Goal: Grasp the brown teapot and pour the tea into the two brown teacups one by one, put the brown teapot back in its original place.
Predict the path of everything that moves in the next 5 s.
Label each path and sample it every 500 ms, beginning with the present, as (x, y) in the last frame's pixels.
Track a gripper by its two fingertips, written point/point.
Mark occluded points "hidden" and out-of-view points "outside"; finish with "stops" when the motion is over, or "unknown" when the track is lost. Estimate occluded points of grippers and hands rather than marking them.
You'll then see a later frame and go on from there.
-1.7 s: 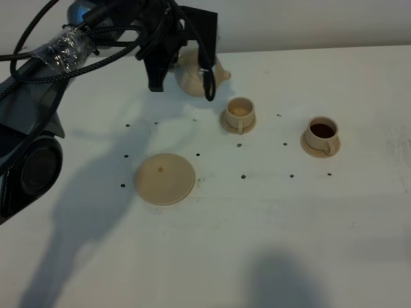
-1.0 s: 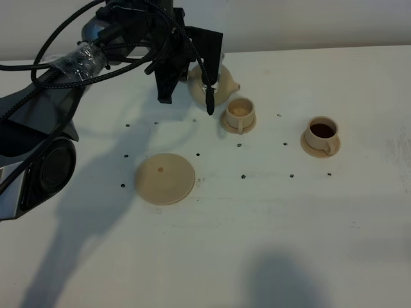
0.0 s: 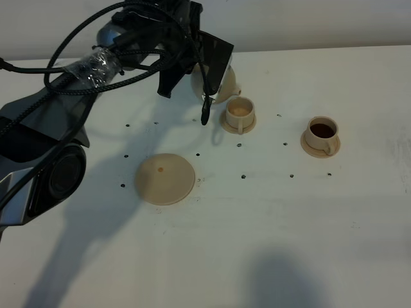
brown teapot: (213, 81) (214, 80) (215, 80) (216, 79) (214, 79) (214, 80) (218, 79) (218, 77) (219, 77) (223, 79) (222, 80)
black robot gripper: (189, 71)/(191, 64) (192, 68)/(194, 62) (194, 66)/(197, 60) (195, 65)/(197, 59) (194, 65)/(197, 58) (195, 64)/(197, 58) (200, 63)/(203, 56) (201, 61)/(203, 55) (202, 61)/(204, 55) (206, 62)/(209, 56) (206, 62)/(209, 56)

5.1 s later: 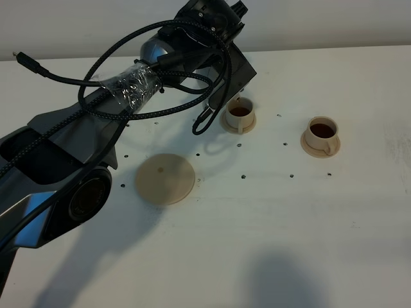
brown teapot: (222, 80) (221, 79) (221, 79) (221, 79) (219, 79) (218, 79) (217, 79) (216, 79) (211, 80) (199, 79) (198, 78)
black robot gripper: (206, 62)/(209, 56) (205, 62)/(208, 55) (206, 62)/(208, 55) (206, 62)/(208, 55) (204, 62)/(207, 55) (204, 62)/(206, 55) (203, 62)/(205, 55) (200, 63)/(203, 56) (194, 65)/(196, 59) (178, 69)/(181, 63) (170, 79)/(172, 72)

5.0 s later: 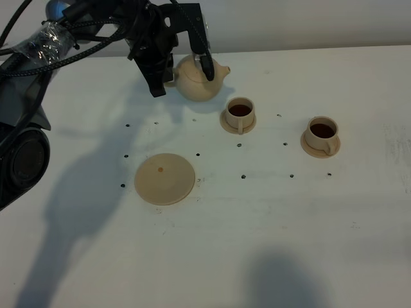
brown teapot: (198, 78) (203, 86) (211, 73) (196, 94) (171, 150) (169, 158) (166, 166) (161, 172) (154, 176) stops
black robot gripper: (170, 80)/(171, 73) (175, 90)/(177, 83) (182, 76)/(184, 69) (164, 98)/(166, 91) (139, 154)/(141, 147) (138, 164)/(139, 157) (137, 174)/(137, 167) (134, 181)/(133, 175) (128, 184)/(127, 178) (128, 186)/(125, 179) (126, 183)/(122, 172)

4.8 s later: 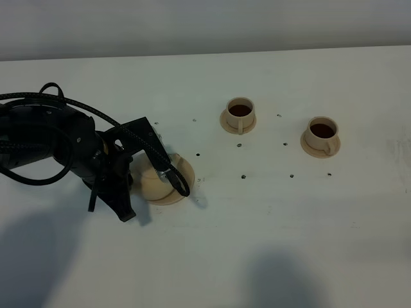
black robot gripper: (130, 186)/(126, 176) (117, 175)/(115, 163) (105, 164)/(104, 150) outside outside outside outside outside outside outside outside

